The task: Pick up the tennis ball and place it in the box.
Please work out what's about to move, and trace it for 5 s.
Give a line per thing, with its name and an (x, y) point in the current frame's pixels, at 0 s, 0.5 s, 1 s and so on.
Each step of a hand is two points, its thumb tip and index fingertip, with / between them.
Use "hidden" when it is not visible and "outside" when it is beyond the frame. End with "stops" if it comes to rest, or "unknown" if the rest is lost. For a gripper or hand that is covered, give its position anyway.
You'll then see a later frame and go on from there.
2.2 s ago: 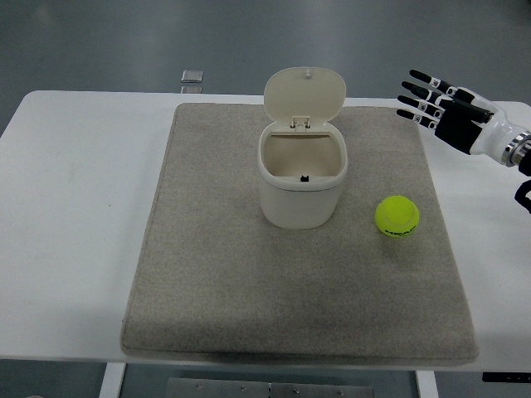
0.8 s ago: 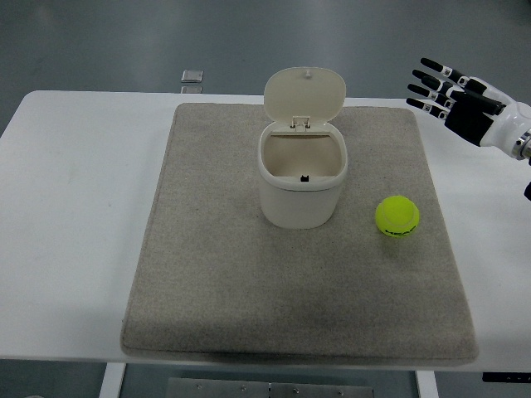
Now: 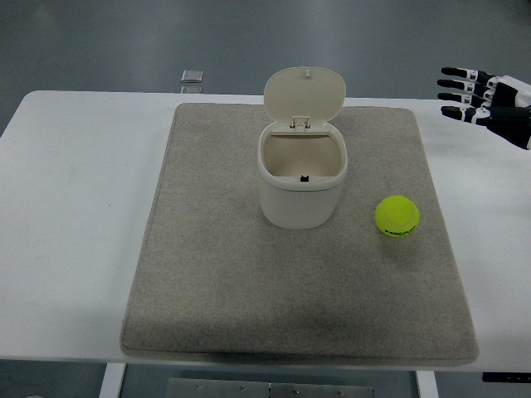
yellow tennis ball: (397, 216) (397, 216) (397, 216) (397, 216) (397, 216) (397, 216) (398, 217) (400, 217) (412, 196) (383, 163) (344, 142)
black and white robot hand: (442, 110)/(442, 70) (449, 166)/(434, 111) (441, 205)/(415, 145) (423, 229)/(393, 171) (410, 238)/(381, 183) (404, 241)/(377, 187) (400, 241)/(376, 201) (400, 239)/(377, 202) (413, 219)/(389, 179) (385, 189)/(356, 146) (346, 170)/(316, 126)

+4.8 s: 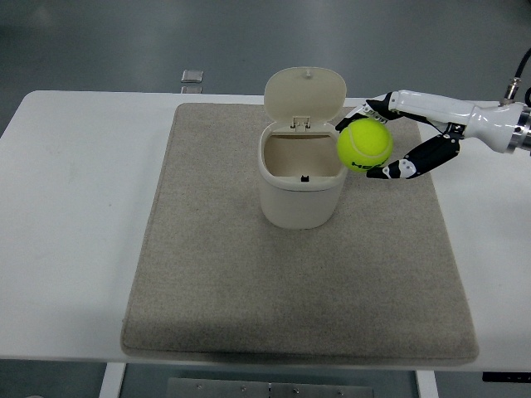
yellow tennis ball: (364, 145) (321, 139) (318, 140) (318, 144) (320, 146) (310, 163) (308, 173) stops
black and white robot hand: (367, 173)/(336, 128) (323, 166)/(293, 124) (319, 167)/(291, 125) (320, 169)/(291, 127) (322, 171)/(293, 129) (324, 172)/(290, 119) (355, 176)/(315, 123) (403, 133)/(377, 82) (390, 118)/(388, 82) (425, 109)/(399, 75) (437, 95)/(410, 63)

